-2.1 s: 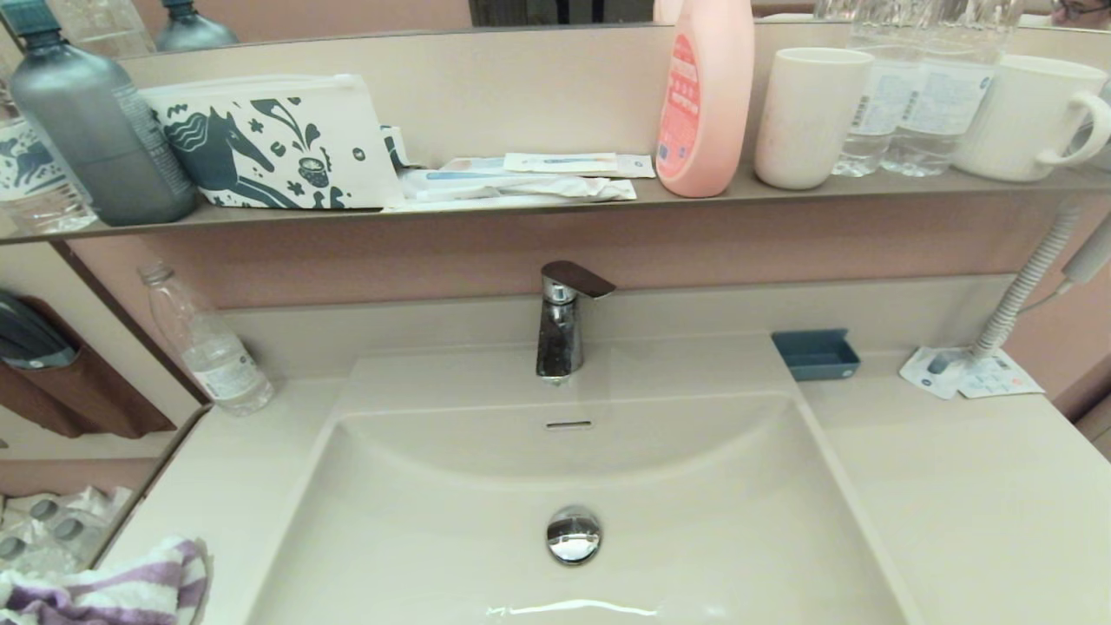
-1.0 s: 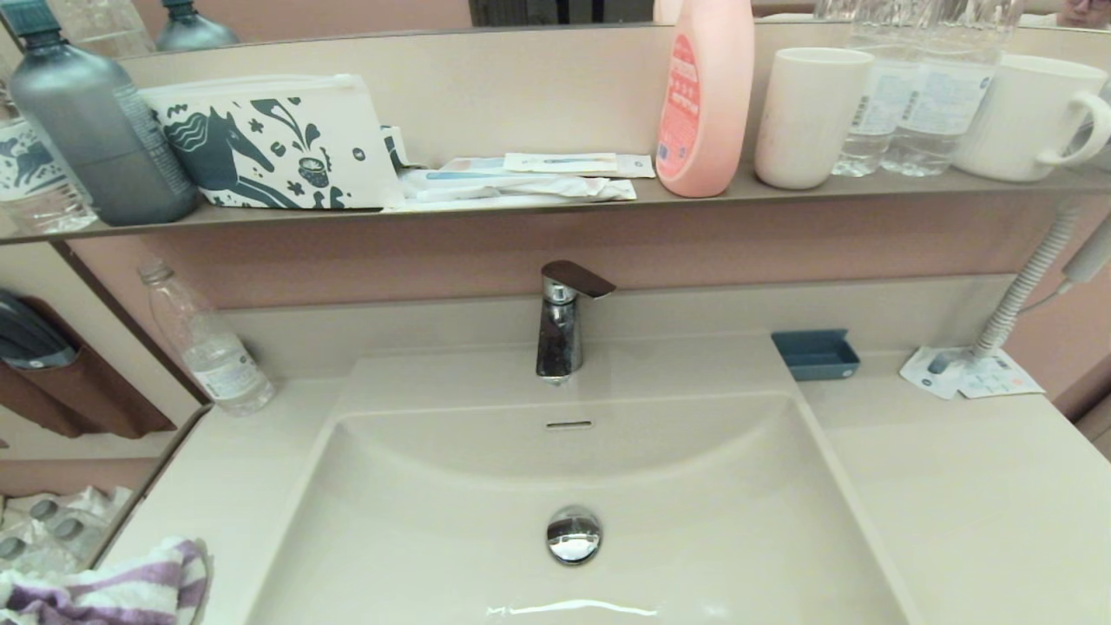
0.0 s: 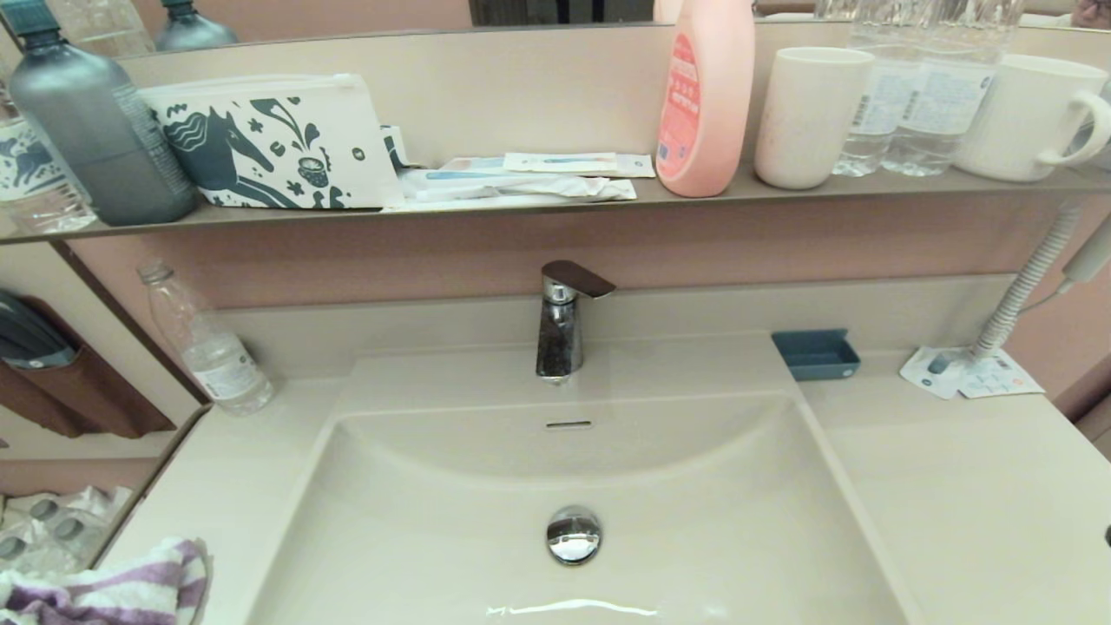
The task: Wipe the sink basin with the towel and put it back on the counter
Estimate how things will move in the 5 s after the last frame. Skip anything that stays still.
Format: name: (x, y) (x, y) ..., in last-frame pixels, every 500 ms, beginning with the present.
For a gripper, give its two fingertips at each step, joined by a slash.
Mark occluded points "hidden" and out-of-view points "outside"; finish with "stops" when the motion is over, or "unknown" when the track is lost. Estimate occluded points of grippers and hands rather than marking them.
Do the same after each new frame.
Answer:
robot's right gripper: (1107, 526)/(1109, 525) (928, 467)/(930, 467) (789, 414)/(790, 414) (685, 347)/(687, 346) (640, 309)/(641, 309) (606, 294)/(608, 293) (586, 270)/(588, 270) (587, 262)/(588, 262) (585, 285)/(586, 285) (579, 250)/(580, 250) (571, 238)/(573, 238)

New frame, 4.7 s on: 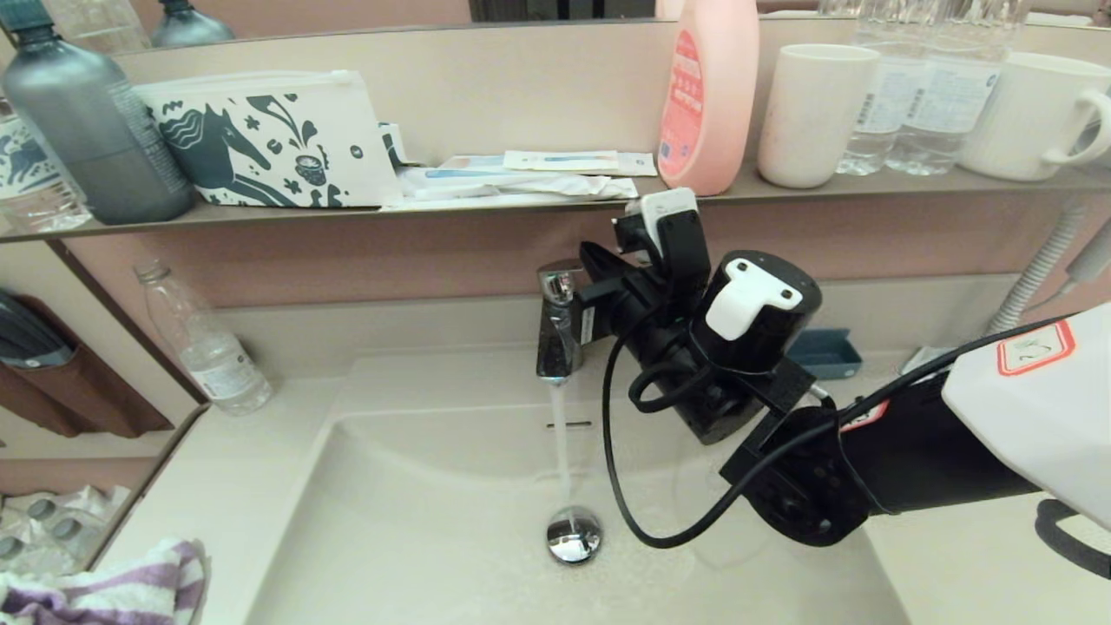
robot's right gripper: (574, 240)/(576, 239) (573, 249)/(574, 249) (586, 277)/(587, 276) (657, 313)/(659, 312) (956, 341)/(958, 341) outside outside outside outside outside outside

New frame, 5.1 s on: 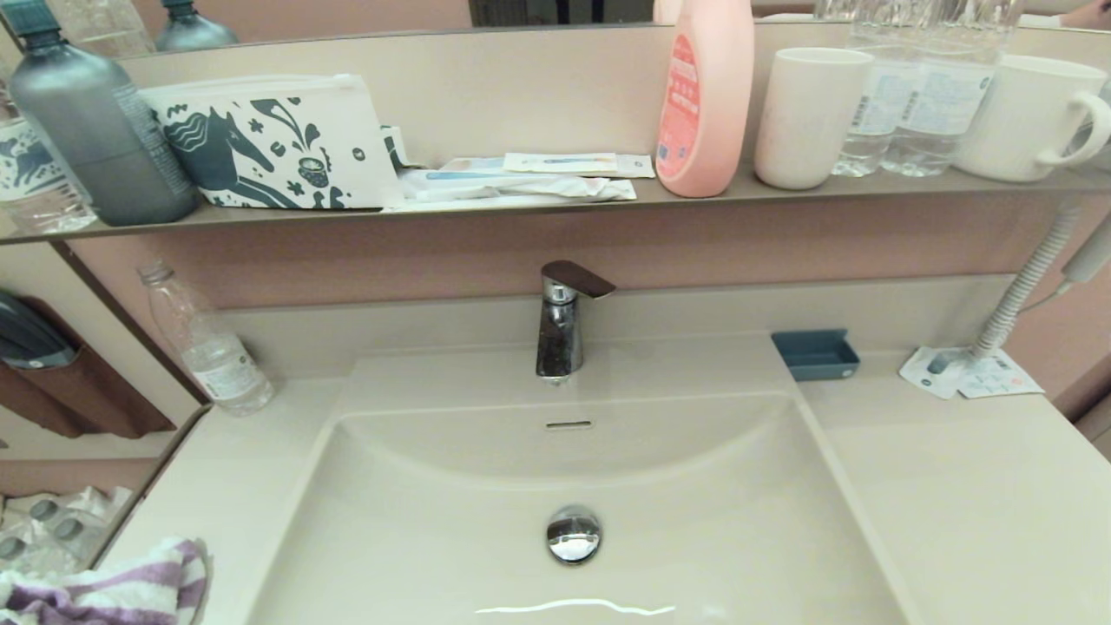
robot's left gripper: outside outside outside outside outside (33, 623)/(37, 623) outside outside/(93, 616) outside/(123, 613) outside outside

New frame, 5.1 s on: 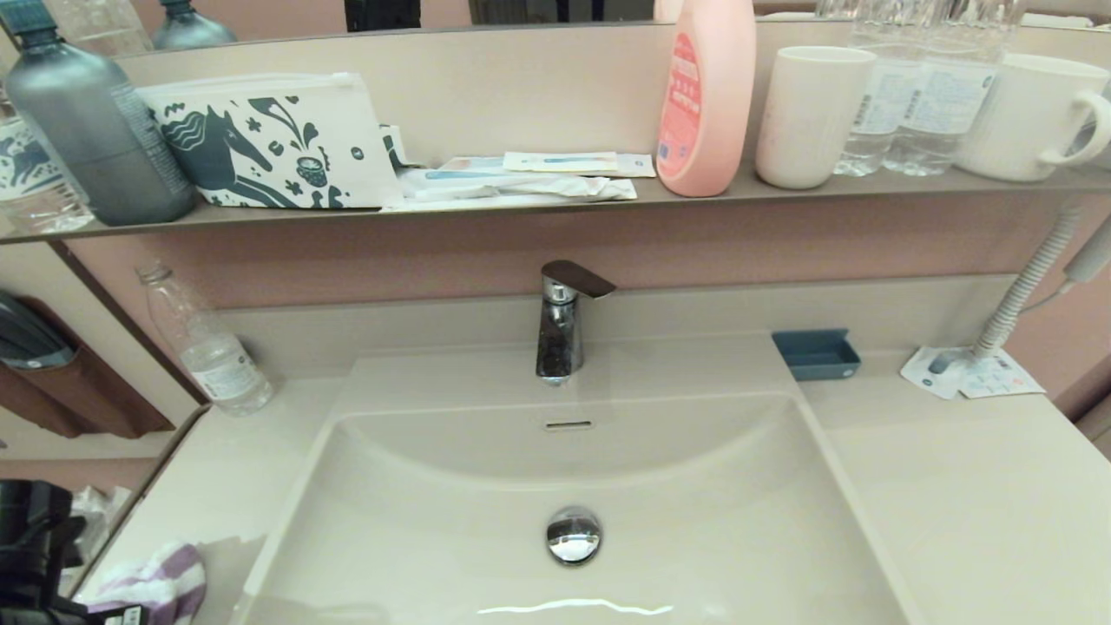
purple and white striped towel: (128, 595) (112, 565) (95, 535) (86, 503) (207, 473) (311, 467) (276, 356) (286, 383) (333, 457) (395, 533) (407, 541)
robot's left gripper: outside (16, 614)/(59, 609) outside outside (164, 419)/(193, 402) (303, 446)/(329, 431) (240, 280)/(270, 267) (185, 243)/(217, 229) (306, 450)/(336, 449) (386, 489)/(410, 491) (394, 491)/(415, 491)

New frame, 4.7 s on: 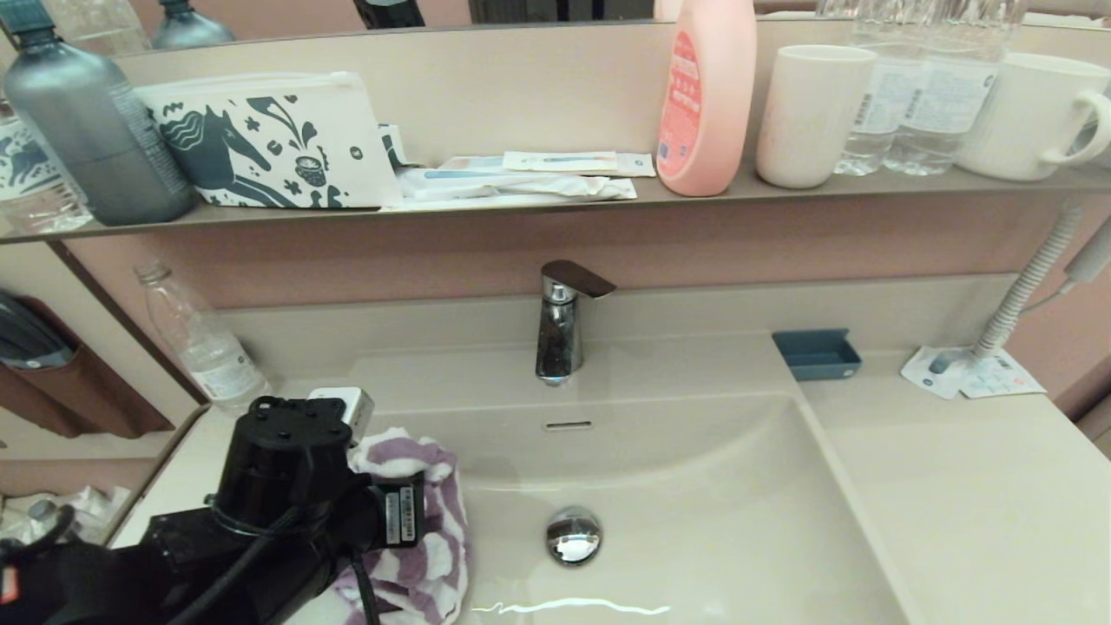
purple and white striped towel: (403, 531) (412, 549) (444, 556) (480, 561) (506, 565) (560, 576) (564, 567) (578, 568) hidden hidden hidden
robot's left gripper: (391, 478)/(413, 478) (395, 496)/(416, 497) (448, 502)/(467, 504) (506, 488)/(523, 491) (565, 478)/(583, 483) (630, 485)/(651, 489) (652, 580)/(674, 585) outside (728, 611)/(754, 611) (738, 615)/(762, 616) outside

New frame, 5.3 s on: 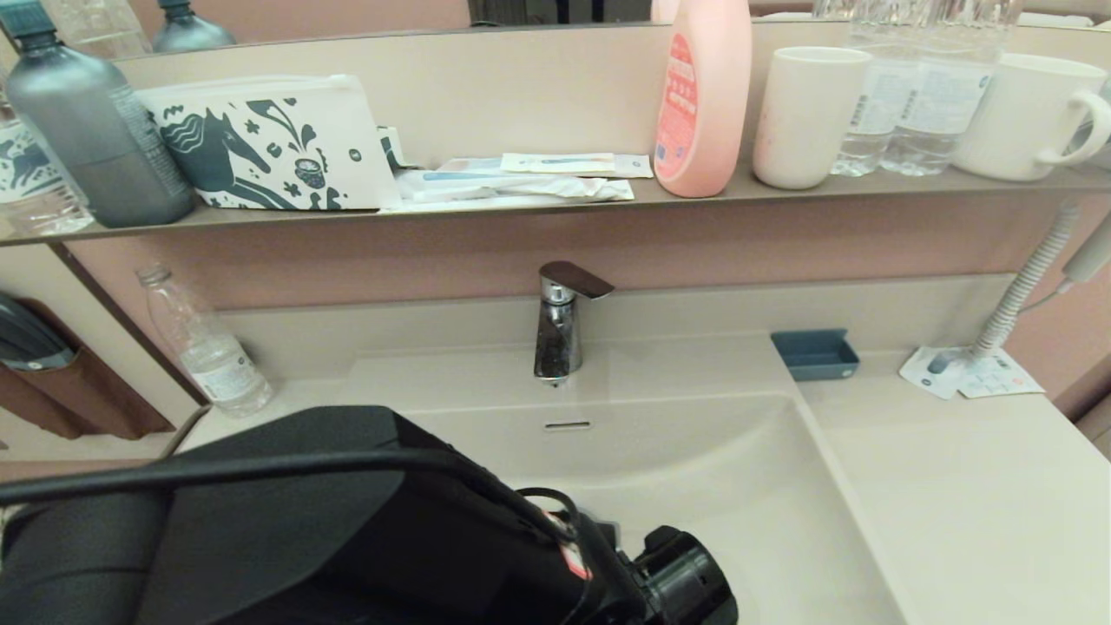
purple and white striped towel: hidden (461, 573) (449, 557) (461, 541) (460, 539) (459, 536) (450, 539) (436, 553) (427, 556) (422, 539) (417, 517)
robot's left gripper: outside outside (453, 581)/(471, 583) (470, 522)/(487, 524) (533, 491)/(549, 493) (556, 524)/(574, 527) (428, 592)/(450, 598) outside outside (306, 585)/(322, 593) (321, 518)/(336, 525)

